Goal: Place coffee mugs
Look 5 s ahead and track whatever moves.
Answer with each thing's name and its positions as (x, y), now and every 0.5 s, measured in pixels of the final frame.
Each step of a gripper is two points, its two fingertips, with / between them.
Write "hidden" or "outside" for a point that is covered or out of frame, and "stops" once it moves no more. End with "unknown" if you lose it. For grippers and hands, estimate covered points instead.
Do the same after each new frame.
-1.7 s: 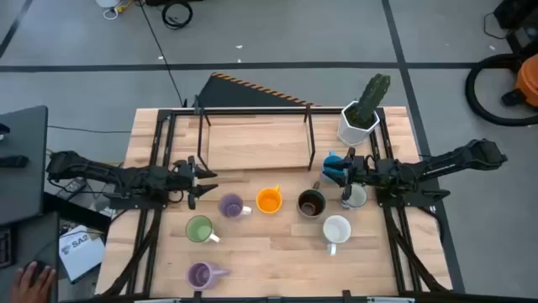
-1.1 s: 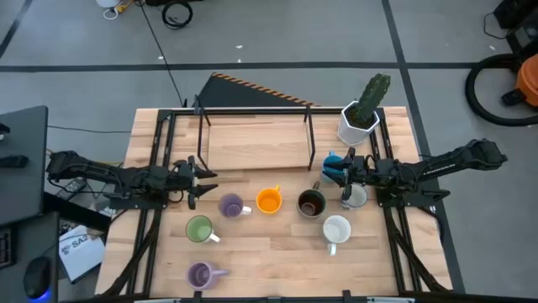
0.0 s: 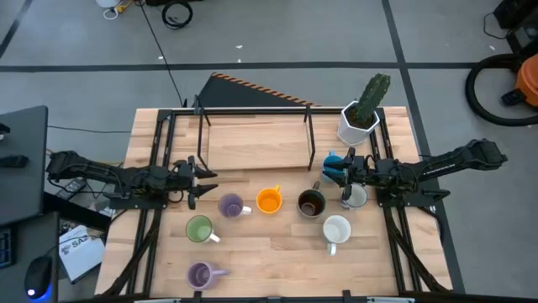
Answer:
robot's left gripper: (218, 175)/(218, 185) (218, 175)/(218, 183) (217, 170)/(217, 178) (217, 169)/(217, 177) (215, 186)/(214, 197) (214, 194)/(214, 205) (210, 201)/(211, 211) (213, 202)/(214, 213) (216, 201)/(216, 213) (228, 204)/(227, 216) (231, 210)/(230, 221)
robot's right gripper: (322, 170)/(323, 164) (322, 170)/(323, 164) (322, 171)/(323, 164) (322, 171)/(323, 165) (319, 175)/(319, 166) (301, 181)/(301, 172) (296, 180)/(296, 170) (294, 182)/(294, 172) stops

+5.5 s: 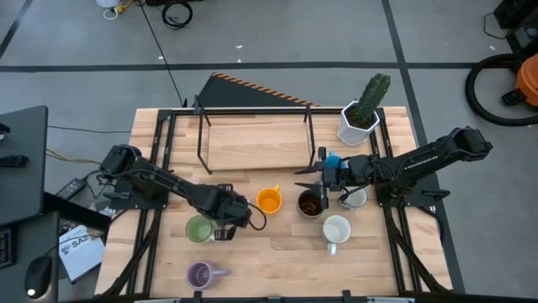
purple mug with white handle: hidden hidden (233, 183) (228, 148) (226, 142) (225, 135) (224, 131) (223, 131) (223, 131) hidden hidden
robot's left gripper: (231, 213)/(231, 216) (231, 210)/(231, 212) (234, 190)/(234, 191) (232, 147)/(233, 148) (230, 134)/(231, 135) (230, 134)/(231, 135) (228, 132)/(234, 136) (226, 128)/(233, 135) (223, 122)/(229, 131) (229, 128)/(233, 138) (231, 130)/(234, 140)

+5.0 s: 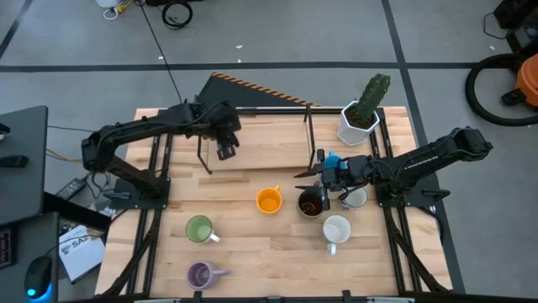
robot's left gripper: (231, 130)/(234, 140) (220, 139)/(223, 148) (219, 141)/(221, 151) (222, 136)/(220, 146) (224, 132)/(222, 141) (222, 135)/(221, 142) (222, 136)/(221, 142) (221, 136)/(222, 142) (223, 137)/(223, 140) (224, 136)/(225, 138) (225, 132)/(226, 134)

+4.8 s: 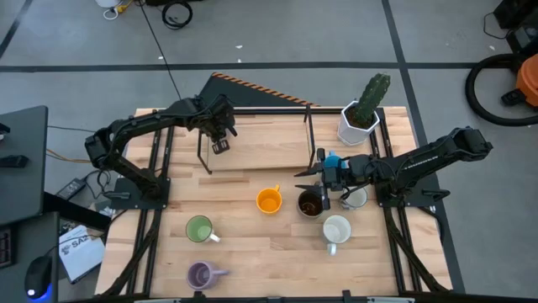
robot's left gripper: (224, 134)/(225, 136) (227, 129)/(227, 130) (225, 131)/(226, 132) (225, 131)/(225, 133) (224, 132)/(225, 134) (223, 130)/(225, 136) (223, 126)/(225, 134) (221, 127)/(224, 136) (227, 125)/(228, 135) (225, 185)/(223, 197) (209, 217)/(212, 229)

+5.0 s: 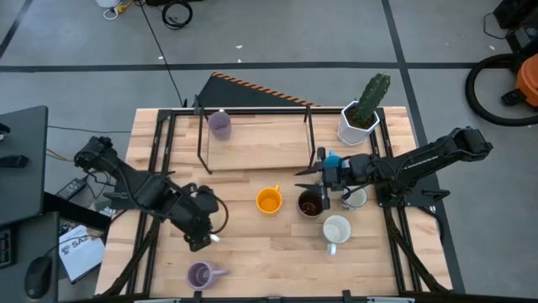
robot's left gripper: (209, 217)/(212, 229) (199, 224)/(208, 230) (198, 235)/(208, 239) (207, 240)/(217, 241) (196, 238)/(207, 240) (186, 223)/(196, 227) (186, 220)/(194, 224) (190, 219)/(200, 224) (185, 222)/(197, 227) (189, 226)/(197, 229) (192, 225)/(196, 227)
robot's right gripper: (294, 184)/(293, 175) (295, 191)/(294, 181) (300, 203)/(296, 194) (302, 207)/(298, 199) stops

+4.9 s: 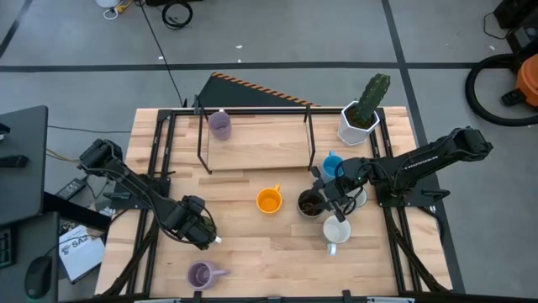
green mug with white handle: (203, 229) (214, 219) (224, 209) (224, 201) hidden (238, 188) (230, 172) (223, 156) (219, 154) stops
robot's left gripper: (191, 226)/(196, 228) (197, 221)/(198, 221) (220, 201)/(220, 203) (230, 181)/(230, 183) (233, 182)/(233, 184) (236, 172)/(236, 173) (231, 157)/(231, 159) (224, 143)/(224, 144) (219, 143)/(219, 144) stops
robot's right gripper: (304, 211)/(299, 203) (304, 211)/(300, 203) (305, 212)/(301, 204) (308, 209)/(304, 200) (305, 201)/(302, 192) (302, 188)/(300, 180) (302, 190)/(300, 182) stops

